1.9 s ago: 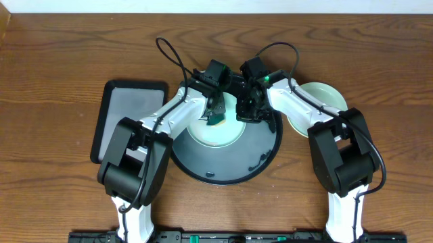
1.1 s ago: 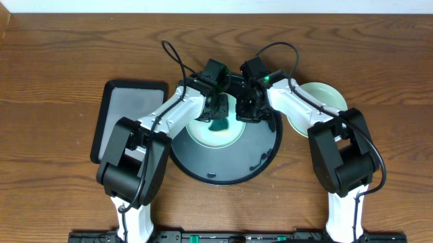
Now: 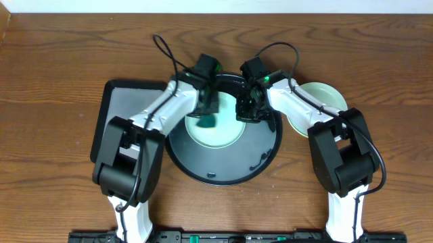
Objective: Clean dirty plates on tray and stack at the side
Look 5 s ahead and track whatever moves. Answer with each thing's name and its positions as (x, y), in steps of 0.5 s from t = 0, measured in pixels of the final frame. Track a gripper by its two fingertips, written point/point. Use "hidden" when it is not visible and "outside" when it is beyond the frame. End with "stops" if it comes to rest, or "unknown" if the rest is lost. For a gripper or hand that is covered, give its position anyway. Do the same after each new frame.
pale green plate: (215, 119) (218, 117) (225, 109) (231, 96) (235, 94) (238, 95) (258, 92) (313, 90) (319, 106) (316, 110) (317, 110)
green and yellow sponge: (206, 117) (166, 105) (144, 102) (144, 102) (144, 102) (144, 102) (144, 102) (144, 102) (143, 106) (138, 118) (137, 123)
robot's left gripper: (201, 108)/(202, 108) (161, 94)/(163, 93) (137, 92)/(139, 92) (137, 92)/(139, 92) (137, 92)/(139, 92) (137, 92)/(139, 92) (137, 92)/(139, 92) (137, 92)/(139, 92) (137, 96)/(139, 95) (128, 111)/(130, 111) (121, 121)/(140, 116)
robot's right gripper: (244, 120)/(244, 120) (246, 122)/(246, 122) (253, 98)/(253, 98) (252, 87)/(252, 87) (256, 78)/(256, 78) (257, 93)/(257, 93) (293, 82)/(293, 82) (352, 98)/(352, 98) (351, 113)/(362, 118) (328, 110)/(351, 118) (328, 86)/(363, 93)

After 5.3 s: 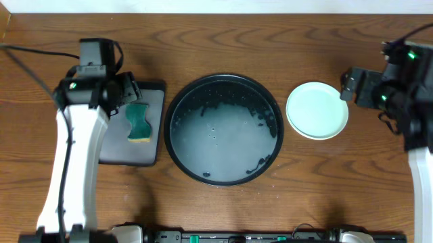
robot's left gripper: (103, 98)/(130, 89) (101, 97)/(128, 87) (101, 97)/(128, 87) (101, 98)/(128, 87) (100, 98)/(128, 87) (100, 98)/(128, 87) (100, 98)/(128, 87) (100, 98)/(128, 87) (91, 103)/(120, 91) (90, 127)/(119, 115) (106, 145)/(132, 136)
robot's right gripper: (343, 76)/(384, 83) (348, 85)/(393, 88) (339, 110)/(381, 114) (341, 120)/(384, 122) (330, 130)/(369, 130) (317, 138)/(353, 136) (313, 140)/(349, 136) stops

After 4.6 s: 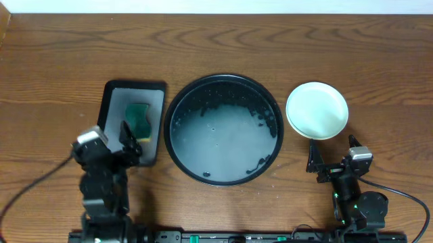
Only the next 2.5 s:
robot's left gripper: (97, 134)/(124, 123) (106, 145)/(132, 136) stops

